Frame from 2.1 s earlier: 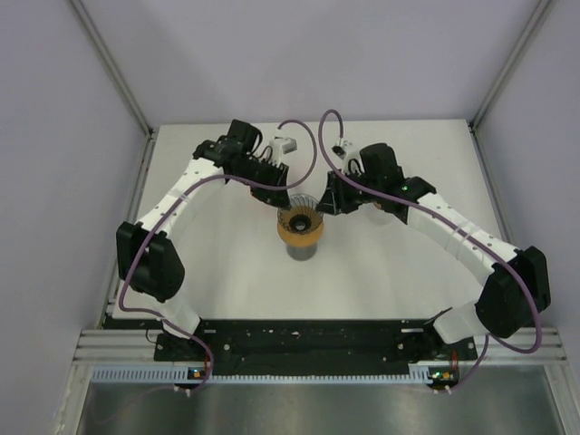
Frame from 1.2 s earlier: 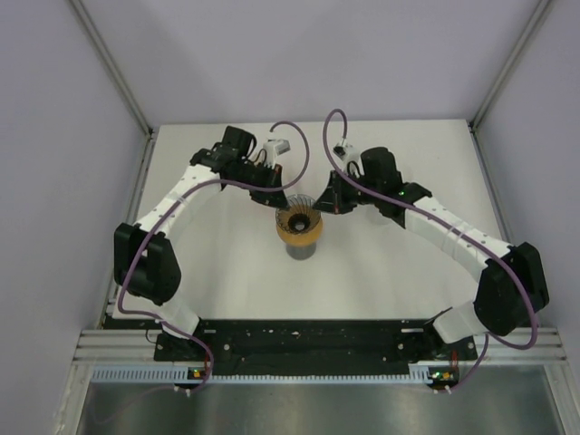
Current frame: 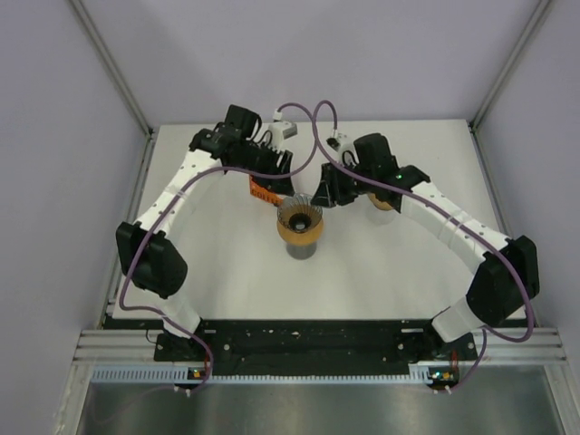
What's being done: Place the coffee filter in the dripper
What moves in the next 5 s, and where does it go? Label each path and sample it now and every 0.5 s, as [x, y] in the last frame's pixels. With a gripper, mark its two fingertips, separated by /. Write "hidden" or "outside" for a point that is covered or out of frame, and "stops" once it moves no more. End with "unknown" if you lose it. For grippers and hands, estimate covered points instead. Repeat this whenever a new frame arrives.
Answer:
white paper coffee filter: hidden [273, 179] [273, 179] [273, 179] [273, 179] [273, 179] [273, 179] [273, 179] [270, 177] [269, 175] [264, 168]
robot's left gripper: [283, 186]/[293, 192] [263, 149]/[274, 157] [277, 161]/[284, 171] [283, 167]/[287, 176] [281, 173]/[285, 182] [281, 176]/[283, 181] [282, 183]/[282, 183] [281, 176]/[281, 176] [277, 168]/[277, 168] [276, 161]/[276, 161] [274, 151]/[274, 151]
robot's right gripper: [311, 203]/[320, 200] [317, 195]/[329, 189] [325, 196]/[338, 190] [325, 198]/[338, 192] [326, 200]/[339, 193] stops

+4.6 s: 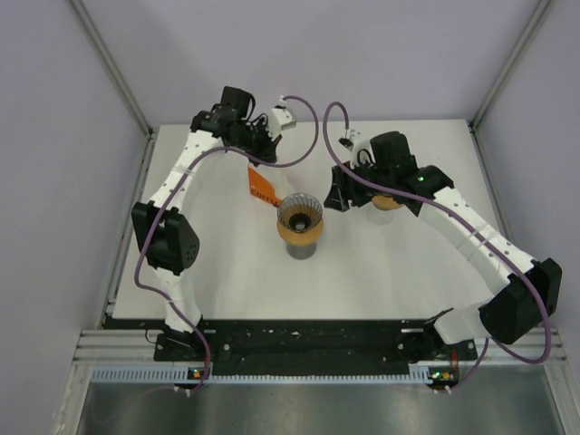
white paper coffee filter: [268, 174] [262, 166] [262, 171] [261, 178] [272, 193] [292, 215] [292, 217] [293, 220] [294, 221] [289, 202] [275, 173]
robot's left gripper: [276, 160]/[276, 160] [274, 148]/[274, 148] [269, 138]/[269, 138] [265, 158]/[265, 158] [259, 161]/[265, 170] [245, 172]/[254, 201] [269, 202]/[271, 218] [265, 197]/[266, 219] [277, 201]/[278, 219] [284, 221]/[284, 221] [261, 172]/[261, 172]
robot's right gripper: [326, 203]/[340, 196] [326, 203]/[340, 196] [308, 179]/[323, 166] [274, 185]/[283, 166] [276, 196]/[276, 196] [308, 219]/[308, 219] [306, 223]/[306, 222] [309, 225]/[308, 225] [309, 226]/[309, 225] [304, 222]/[304, 220] [302, 174]/[319, 156]

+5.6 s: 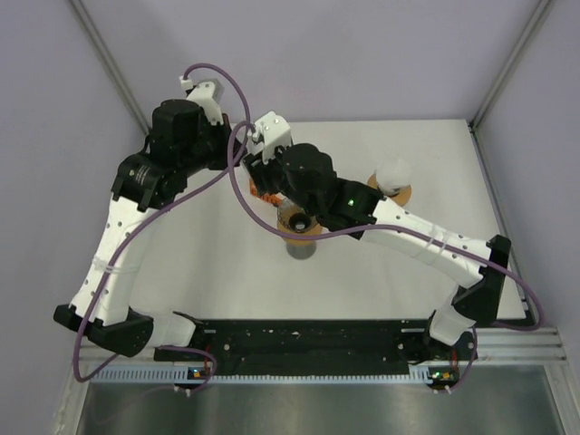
white paper coffee filter: [245, 160] [254, 158] [275, 170] [296, 184] [301, 198] [300, 203] [300, 205] [298, 208] stops
robot's left gripper: [245, 149]/[245, 149] [249, 157]/[249, 157] [250, 162]/[256, 163] [255, 163]/[273, 168] [265, 182]/[283, 185] [272, 188]/[286, 188] [279, 191]/[281, 191] [278, 192]/[279, 192] [278, 193]/[279, 193] [266, 183]/[278, 183] [247, 182]/[260, 178]
robot's right gripper: [248, 167]/[266, 154] [263, 145]/[269, 142] [273, 151]/[274, 151] [299, 175]/[300, 175] [304, 191]/[304, 191] [301, 198]/[301, 197] [300, 197]/[305, 194] [299, 190]/[311, 182] [299, 202]/[300, 201] [298, 217]/[299, 217] [297, 223]/[297, 222]

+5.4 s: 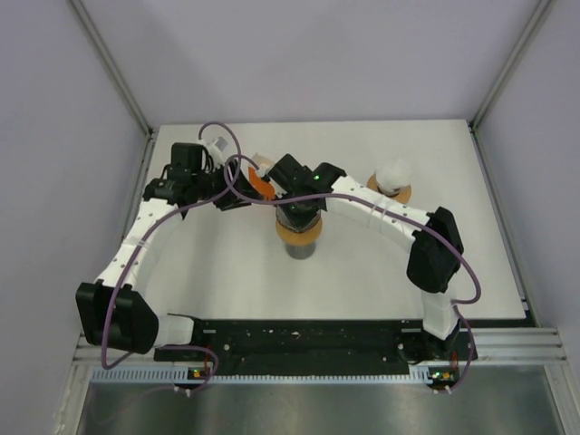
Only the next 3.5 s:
robot's left gripper: [252, 202]/[263, 197] [263, 208]/[272, 203] [269, 208]/[274, 206] [266, 208]/[274, 205] [254, 192]/[271, 189] [180, 162]/[211, 156] [164, 204]/[193, 196] [177, 216]/[204, 210]
robot's right gripper: [297, 226]/[297, 225] [293, 225]/[293, 225] [291, 216]/[292, 216] [299, 191]/[300, 191] [376, 155]/[391, 153] [446, 169]/[479, 182] [443, 217]/[472, 233] [443, 221]/[472, 237]

